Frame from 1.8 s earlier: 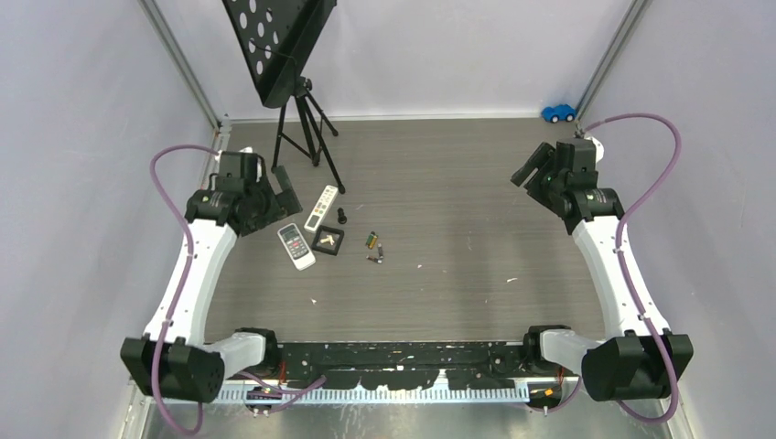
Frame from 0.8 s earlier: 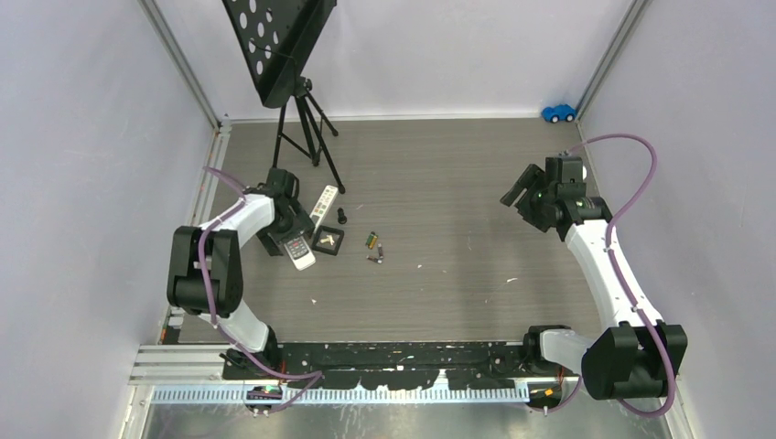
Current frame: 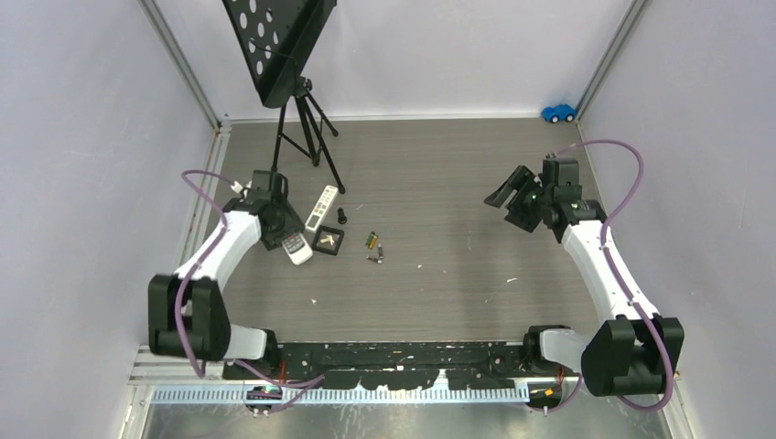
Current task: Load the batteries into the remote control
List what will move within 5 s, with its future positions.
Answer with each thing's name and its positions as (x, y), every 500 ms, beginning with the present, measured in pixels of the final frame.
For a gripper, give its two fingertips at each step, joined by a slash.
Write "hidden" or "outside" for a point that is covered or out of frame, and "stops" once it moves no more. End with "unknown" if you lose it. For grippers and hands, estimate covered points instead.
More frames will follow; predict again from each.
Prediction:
white remote control: (295, 244) (337, 228) (373, 214) (387, 207) (386, 206) (391, 204) (386, 204) (378, 195) (372, 185) (375, 184) (382, 186)
robot's left gripper: (282, 242)/(299, 231) (336, 234)/(347, 226) (374, 212)/(379, 203) (390, 204)/(393, 195) (381, 193)/(397, 183) (386, 208)/(397, 201) (391, 208)/(394, 205) (368, 189)/(369, 187) (367, 183)/(368, 180) (368, 178)/(368, 175) (375, 179)/(375, 176)
robot's right gripper: (487, 201)/(506, 217) (405, 218)/(417, 231) (383, 223)/(386, 233) (381, 218)/(381, 224) (383, 228)/(394, 222) (391, 232)/(406, 219) (393, 232)/(407, 217) (396, 219)/(419, 212) (390, 194)/(398, 205) (387, 186)/(388, 190) (397, 191)/(398, 193)

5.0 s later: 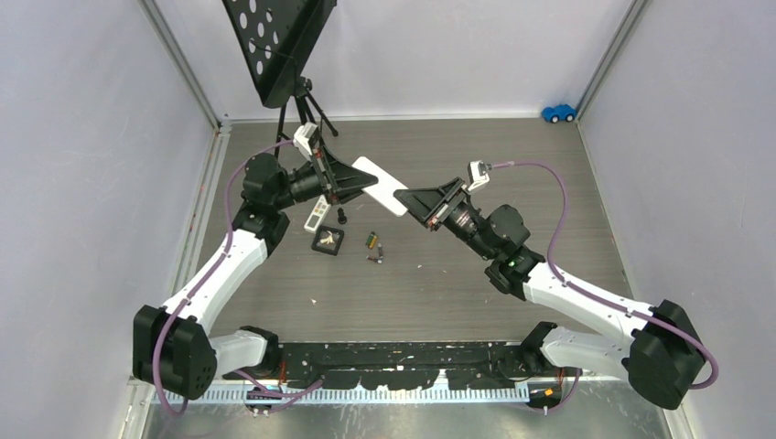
white remote control: (382, 186) (375, 175) (371, 178) (367, 195) (369, 204) (362, 207) (353, 209) (344, 211) (323, 224) (311, 238) (312, 239)
robot's left gripper: (375, 179)/(375, 176) (369, 172)/(369, 169) (365, 172)/(366, 169) (360, 193)/(362, 191) (365, 199)/(366, 198) (364, 197)/(365, 196) (364, 210)/(364, 209) (348, 210)/(351, 209) (305, 236)/(310, 234) (311, 239)/(315, 237) (315, 238)/(319, 236)
robot's right gripper: (397, 191)/(398, 193) (405, 189)/(407, 194) (406, 200)/(406, 202) (399, 208)/(410, 217) (387, 206)/(389, 212) (379, 216)/(378, 217) (372, 222)/(373, 221) (374, 217)/(386, 219) (373, 236)/(381, 237) (379, 247)/(389, 247) (379, 254)/(390, 252)

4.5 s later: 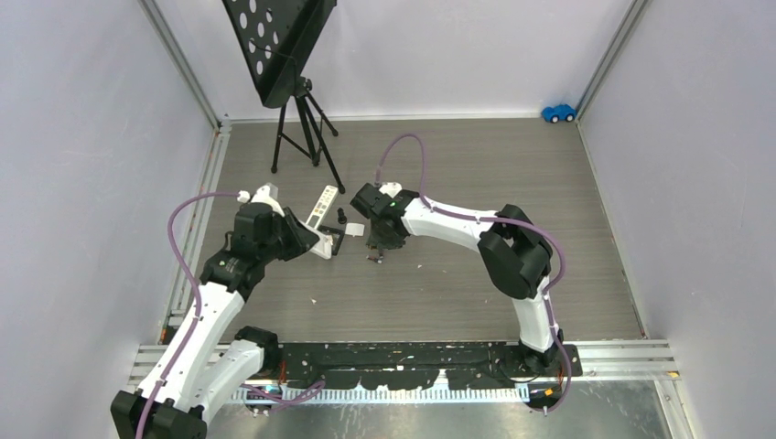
white remote control: (310, 239) (312, 239) (320, 227) (332, 207) (337, 192) (336, 186) (337, 187) (337, 188) (337, 184) stops
small dark battery: (381, 251) hidden hidden hidden (388, 186) hidden hidden hidden (359, 181) stops
robot's left gripper: (311, 239)/(315, 236) (315, 238)/(319, 236) (318, 236)/(323, 235) (339, 212)/(341, 210) (342, 186)/(341, 184) (341, 182)/(340, 180) (343, 184)/(342, 181) (342, 184)/(341, 182) (341, 180)/(340, 178) stops
robot's right gripper: (380, 247)/(389, 247) (379, 254)/(390, 252) (388, 246)/(390, 246) (398, 208)/(400, 209) (372, 192)/(374, 192) (362, 179)/(364, 179) (355, 182)/(365, 182) (357, 182)/(367, 182) (375, 182)/(398, 196) (354, 174)/(365, 197) (356, 164)/(362, 186)

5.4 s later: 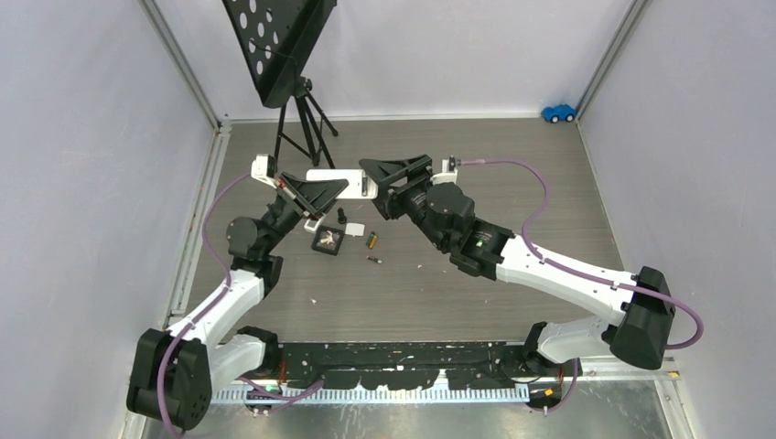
white remote control: (341, 183) (339, 182) (341, 182) (343, 183) (344, 189) (345, 193) (347, 197) (347, 198) (346, 207) (343, 217) (323, 236)
small dark battery: (365, 186) (363, 184) (364, 183) (366, 186) (367, 191) (367, 195) (369, 200) (369, 203) (367, 211) (364, 221) (342, 241)
robot's left gripper: (347, 180)/(346, 179) (346, 179)/(344, 178) (346, 178)/(344, 175) (348, 179)/(346, 177) (350, 184)/(348, 181) (349, 190)/(347, 187) (352, 195)/(351, 192) (353, 196)/(352, 194) (353, 196)/(352, 194) (348, 215)/(349, 213) (326, 238)/(328, 235)
robot's right gripper: (362, 162)/(364, 182) (358, 166)/(360, 178) (359, 166)/(361, 175) (363, 172)/(364, 178) (366, 174)/(374, 184) (375, 178)/(389, 194) (374, 195)/(384, 202) (370, 196)/(381, 202) (371, 195)/(377, 199) (377, 207)/(395, 213) (377, 255)/(398, 247)

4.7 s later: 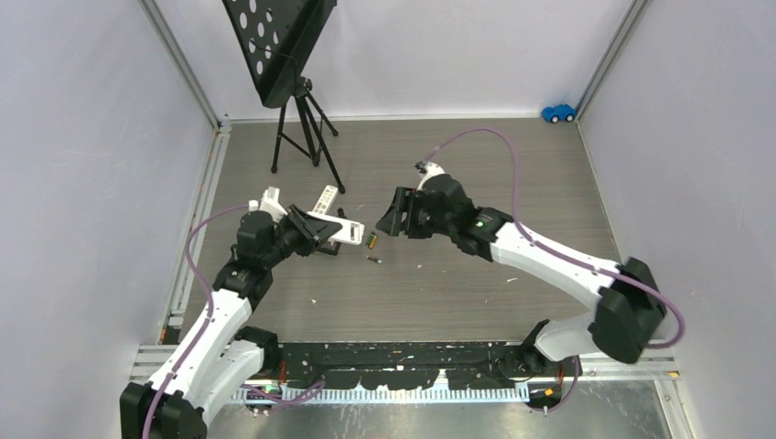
white remote control: (333, 228) (318, 239) (313, 238) (316, 235) (332, 223) (340, 222) (344, 222) (344, 222) (345, 223) (358, 229) (365, 241)
small dark battery: (353, 233) (336, 245) (331, 243) (334, 239) (353, 228) (360, 225) (364, 224) (364, 224) (364, 226) (374, 238) (377, 254)
small dark battery: (375, 260) hidden hidden hidden hidden hidden hidden hidden (370, 229) (378, 240) hidden
robot's left gripper: (336, 228)/(339, 225) (322, 239)/(325, 236) (314, 237)/(318, 235) (318, 234)/(321, 231) (337, 220)/(340, 218) (347, 222)/(349, 219) (347, 219)/(349, 217) (347, 220)/(349, 217) (347, 220)/(349, 217) (360, 221)/(361, 218) (367, 242)/(367, 239)
robot's right gripper: (378, 226)/(398, 227) (366, 259)/(384, 248) (374, 264)/(383, 256) (380, 263)/(381, 262) (389, 221)/(390, 220) (377, 222)/(378, 222) (371, 227)/(373, 228) (367, 226)/(371, 227) (364, 227)/(375, 231) (373, 219)/(399, 222) (375, 250)/(394, 239)

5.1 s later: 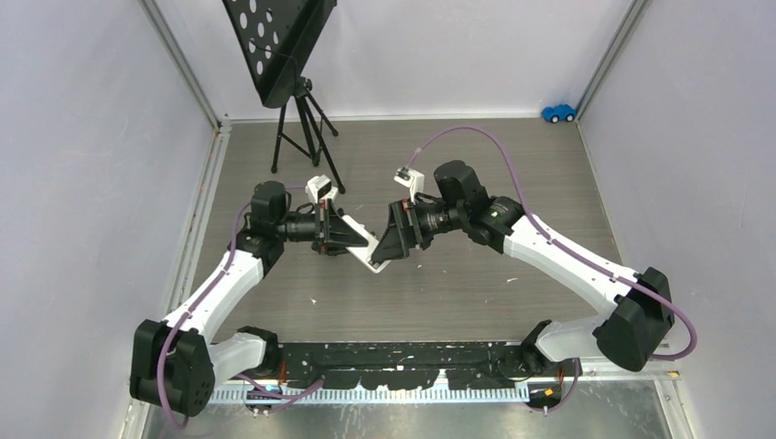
white remote control: (365, 245) (365, 245) (365, 246) (365, 247) (365, 247) (364, 248) (363, 248) (349, 245) (333, 243) (316, 242) (314, 240)
small dark battery: (376, 258) hidden hidden hidden hidden hidden hidden hidden (345, 253) (327, 252) (325, 248)
small dark battery: hidden hidden hidden hidden hidden hidden hidden hidden (348, 256) (331, 255) (329, 251)
robot's left gripper: (366, 245)/(367, 242) (367, 245)/(367, 242) (366, 247)/(367, 244) (366, 248)/(367, 245) (366, 248)/(366, 245) (365, 248)/(366, 245) (365, 248)/(366, 245) (360, 245)/(362, 243) (323, 241)/(328, 240) (315, 242)/(320, 241) (312, 237)/(317, 236)
robot's right gripper: (373, 257)/(390, 247) (369, 263)/(381, 254) (371, 263)/(378, 257) (369, 263)/(378, 257) (369, 266)/(376, 261) (372, 265)/(376, 262) (372, 264)/(377, 259) (381, 229)/(393, 228) (372, 232)/(387, 234) (359, 231)/(379, 219) (353, 239)/(367, 220)

